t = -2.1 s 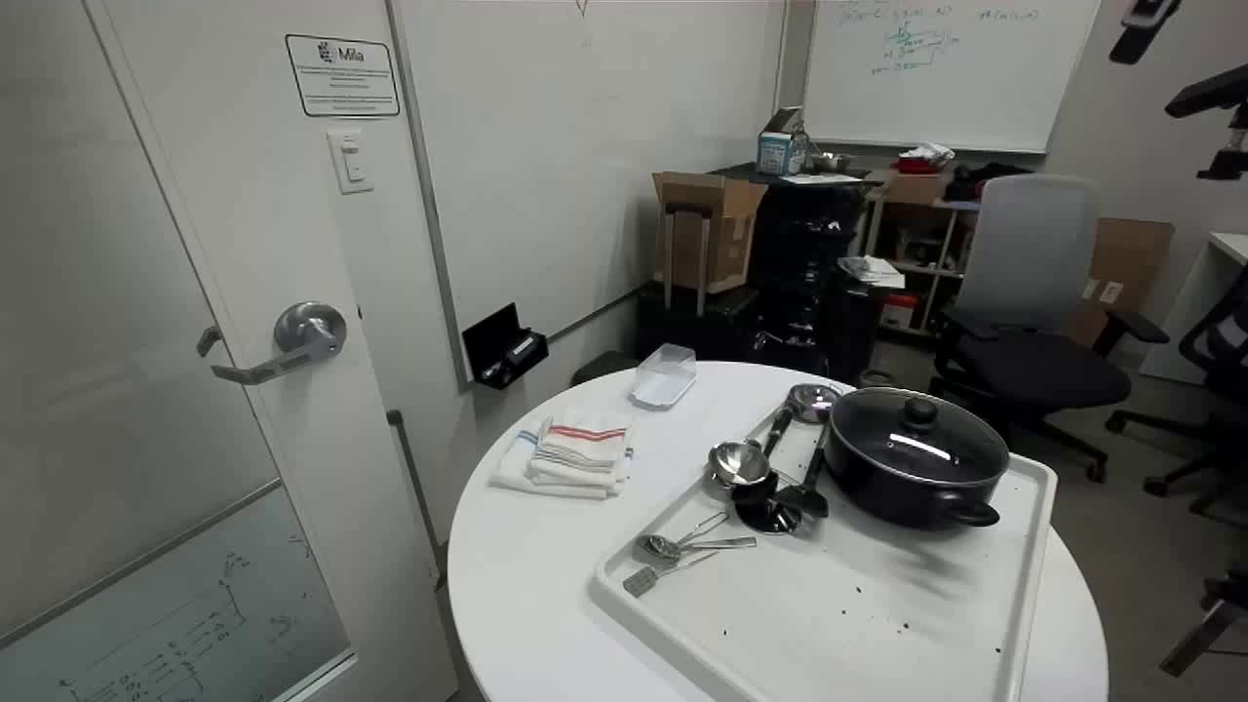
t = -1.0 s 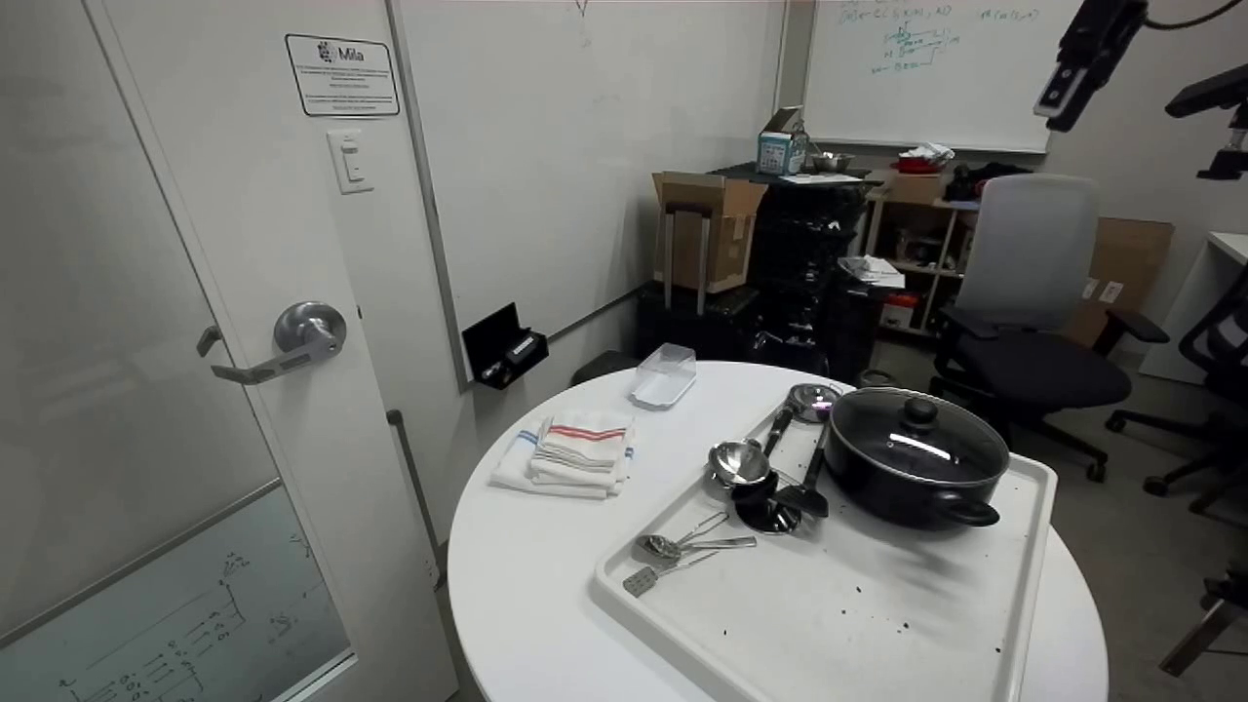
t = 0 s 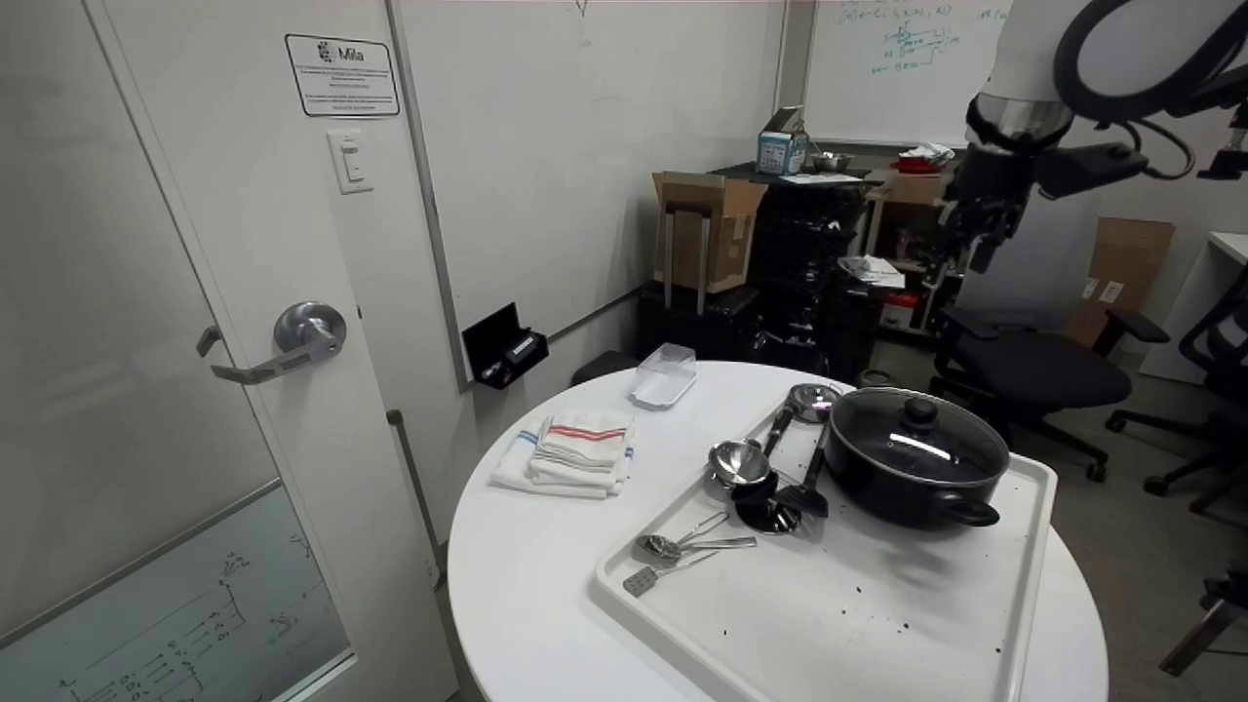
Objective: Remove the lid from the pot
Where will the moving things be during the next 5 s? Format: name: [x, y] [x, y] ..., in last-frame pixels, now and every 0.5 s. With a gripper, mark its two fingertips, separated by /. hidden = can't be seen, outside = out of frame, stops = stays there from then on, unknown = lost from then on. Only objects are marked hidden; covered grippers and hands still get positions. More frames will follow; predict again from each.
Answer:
glass lid with black knob: [918, 433] [918, 433] [918, 433] [918, 433] [918, 433] [919, 433] [920, 433] [922, 434] [928, 437] [934, 443] [929, 470]
gripper: [974, 271]/[931, 286] [969, 314]/[923, 332] [966, 349]/[922, 370] [959, 373]/[917, 394] [946, 390]/[905, 411] [931, 403]/[900, 420] [927, 406]/[906, 417] [929, 398]/[908, 408] [934, 381]/[914, 392] [935, 406]/[921, 423] [922, 428]/[916, 453]

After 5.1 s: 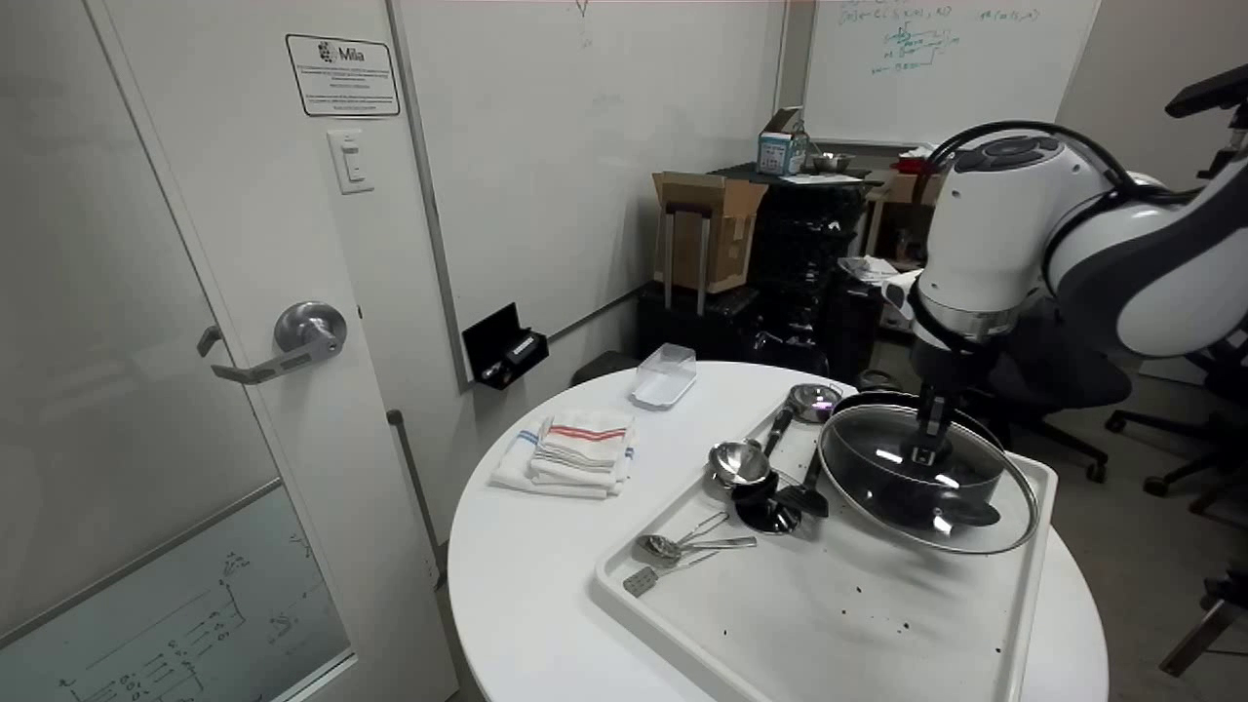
glass lid with black knob: [928, 474] [954, 534] [978, 587] [994, 615] [999, 621] [999, 625] [989, 620] [978, 616] [943, 624] [896, 633] [869, 626]
gripper: [924, 433]/[918, 459] [941, 481]/[944, 515] [964, 534]/[975, 576] [975, 560]/[989, 605] [982, 568]/[997, 614] [984, 569]/[999, 614] [987, 572]/[1003, 618] [973, 565]/[984, 605] [931, 572]/[938, 611] [880, 581]/[885, 619] [859, 581]/[862, 617]

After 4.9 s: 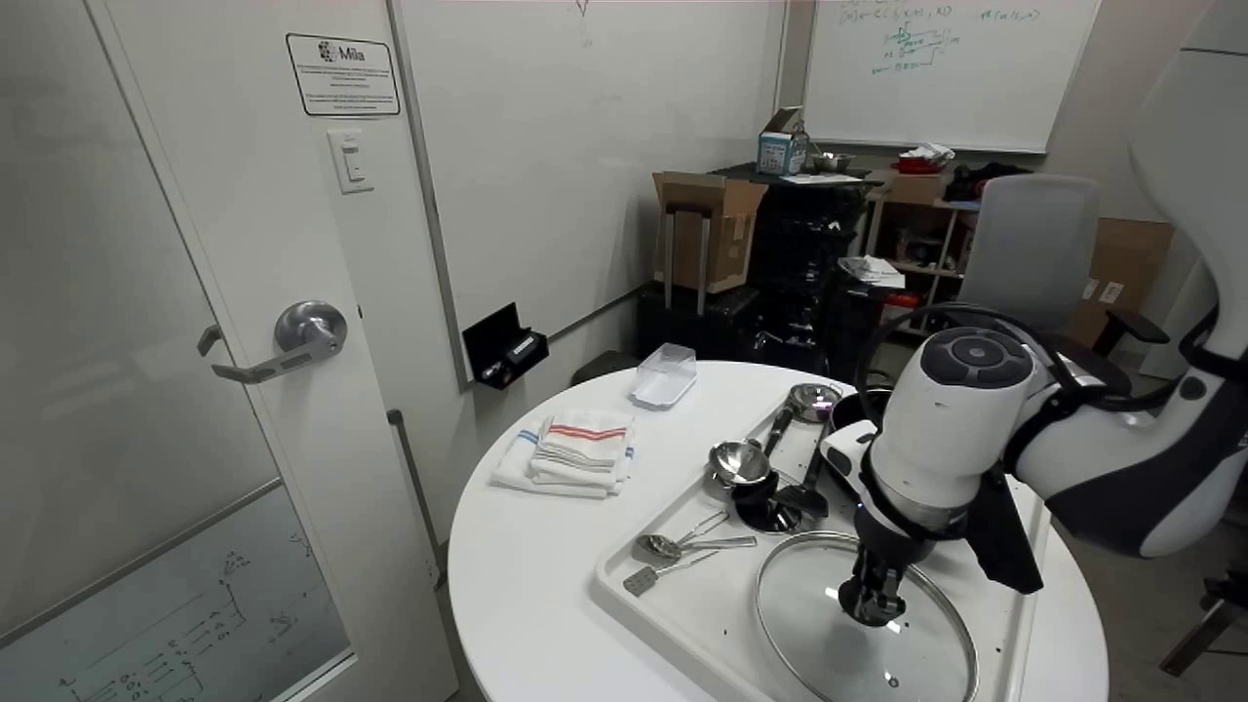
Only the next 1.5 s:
gripper: [858, 577]/[861, 614] [864, 572]/[867, 624] [870, 563]/[876, 631] [877, 564]/[884, 633]

